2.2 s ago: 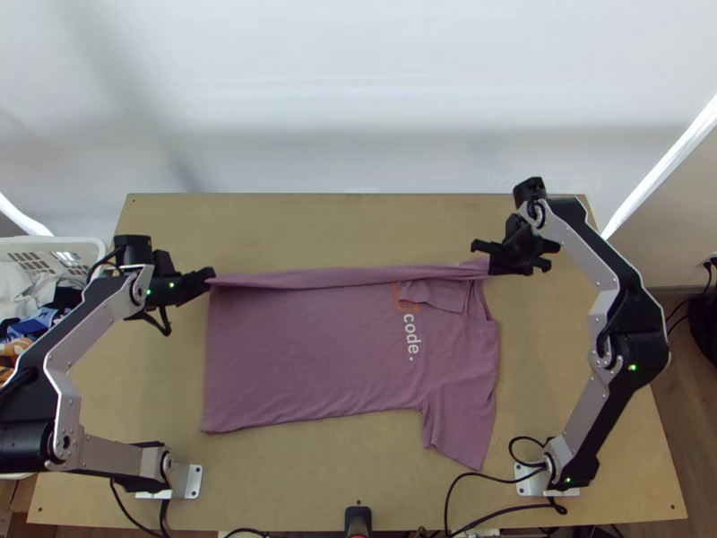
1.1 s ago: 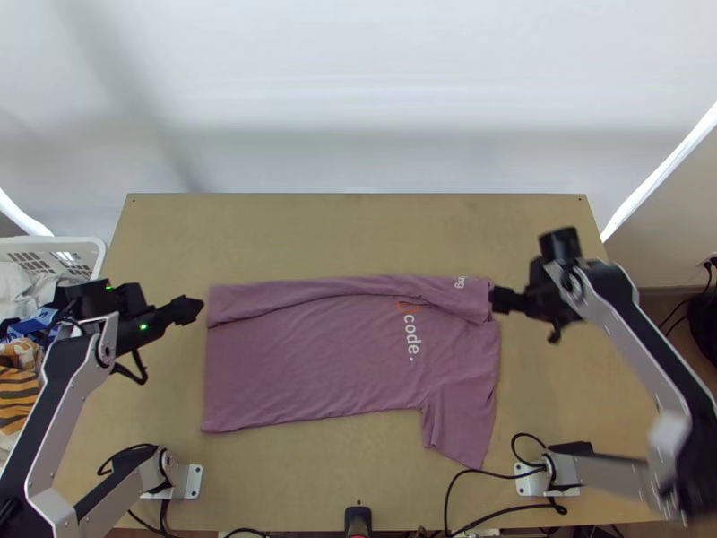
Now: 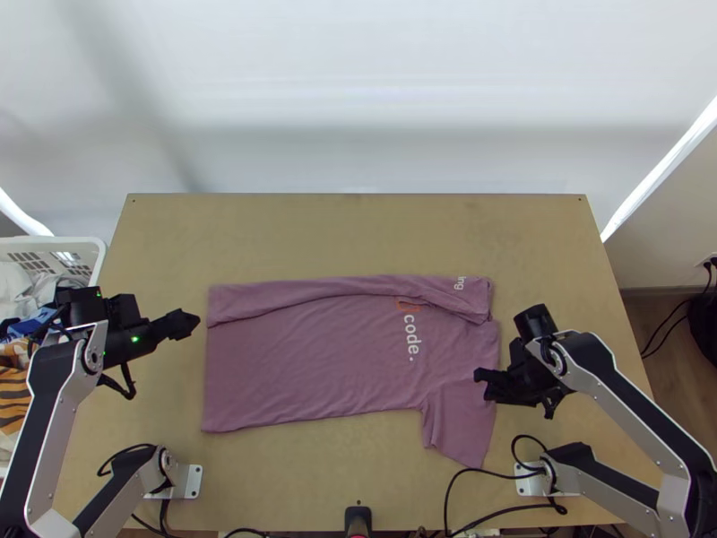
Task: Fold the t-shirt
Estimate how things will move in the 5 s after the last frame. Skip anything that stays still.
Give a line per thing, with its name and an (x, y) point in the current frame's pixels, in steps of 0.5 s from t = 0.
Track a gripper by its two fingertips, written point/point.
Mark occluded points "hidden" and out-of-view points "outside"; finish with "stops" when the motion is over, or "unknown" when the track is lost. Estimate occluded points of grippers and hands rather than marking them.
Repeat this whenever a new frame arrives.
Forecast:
mauve t-shirt: (361, 354) (361, 354) (361, 354) (361, 354) (361, 354) (362, 353) (363, 349) (364, 337) (360, 322) (357, 315) (354, 307)
robot's left gripper: (185, 323)/(185, 323) (189, 335)/(189, 335) (194, 396)/(194, 396) (195, 419)/(195, 419) (200, 427)/(200, 427) (205, 421)/(205, 421) (184, 397)/(215, 419) (192, 343)/(228, 359) (185, 317)/(223, 326) (189, 294)/(227, 299) (210, 287)/(210, 287)
robot's right gripper: (489, 397)/(489, 397) (489, 399)/(489, 399) (490, 398)/(490, 398) (489, 398)/(489, 398) (489, 397)/(489, 397) (494, 395)/(494, 395) (501, 387)/(501, 387) (495, 349)/(495, 349) (502, 305)/(502, 305) (495, 275)/(495, 275) (486, 259)/(486, 259)

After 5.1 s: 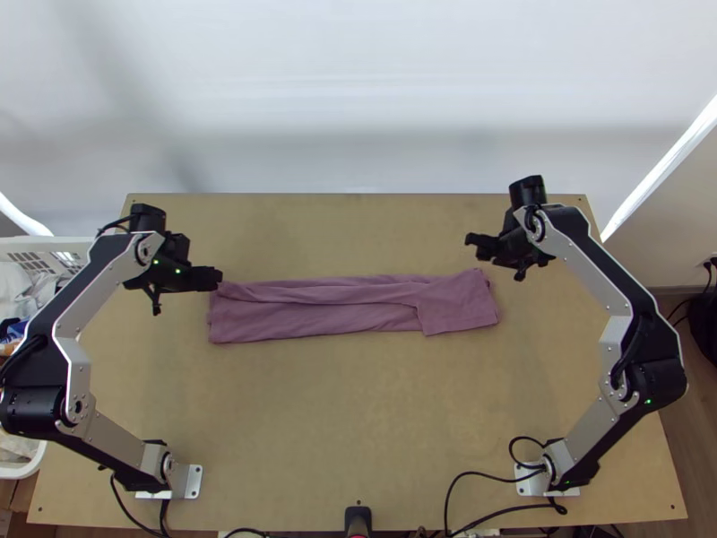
mauve t-shirt: (353, 306) (353, 306) (353, 306) (353, 306) (354, 305) (351, 303) (348, 302) (348, 301) (361, 302) (367, 303) (367, 303)
robot's left gripper: (207, 285)/(207, 285) (193, 294)/(193, 294) (202, 312)/(202, 312) (221, 306)/(221, 306) (240, 306)/(240, 306) (171, 309)/(171, 309) (248, 279)/(248, 279) (320, 265)/(320, 265) (376, 275)/(376, 275) (416, 275)/(416, 275) (348, 198)/(348, 198)
robot's right gripper: (487, 257)/(487, 257) (522, 232)/(522, 232) (505, 225)/(505, 225) (515, 198)/(515, 198) (517, 198)/(517, 198) (518, 199)/(518, 199) (512, 203)/(512, 203) (517, 208)/(517, 208) (522, 216)/(522, 216) (511, 257)/(511, 257) (458, 292)/(458, 292)

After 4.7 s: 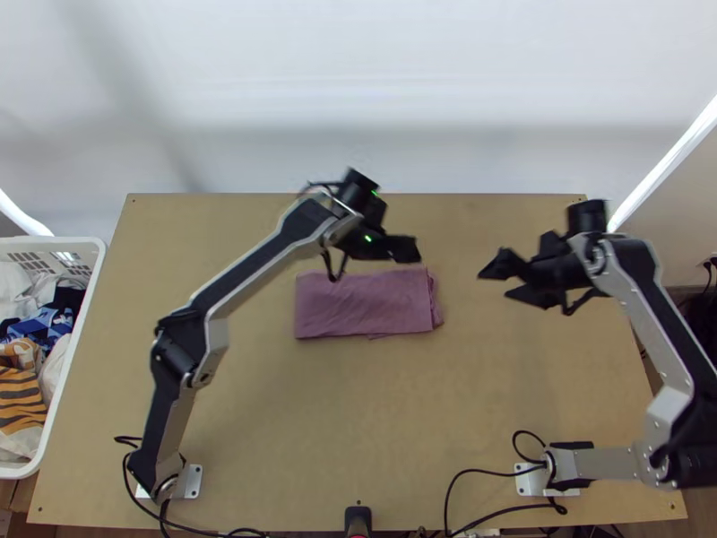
mauve t-shirt: (367, 303) (367, 303) (370, 301) (389, 289) (438, 254) (485, 228) (519, 232) (538, 238) (542, 242) stops
robot's left gripper: (403, 253)/(403, 253) (315, 178)/(315, 178) (271, 169)/(271, 169) (256, 169)/(256, 169) (256, 171)/(256, 171) (256, 171)/(256, 171) (256, 171)/(256, 171) (253, 170)/(253, 170) (220, 161)/(220, 161) (60, 115)/(60, 115) (2, 223)/(2, 223)
robot's right gripper: (488, 284)/(488, 284) (445, 298)/(445, 298) (418, 297)/(418, 297) (444, 264)/(444, 264) (491, 224)/(491, 224) (534, 212)/(534, 212) (575, 241)/(575, 241) (594, 249)/(594, 249) (629, 236)/(629, 236) (661, 142)/(661, 142) (637, 212)/(637, 212)

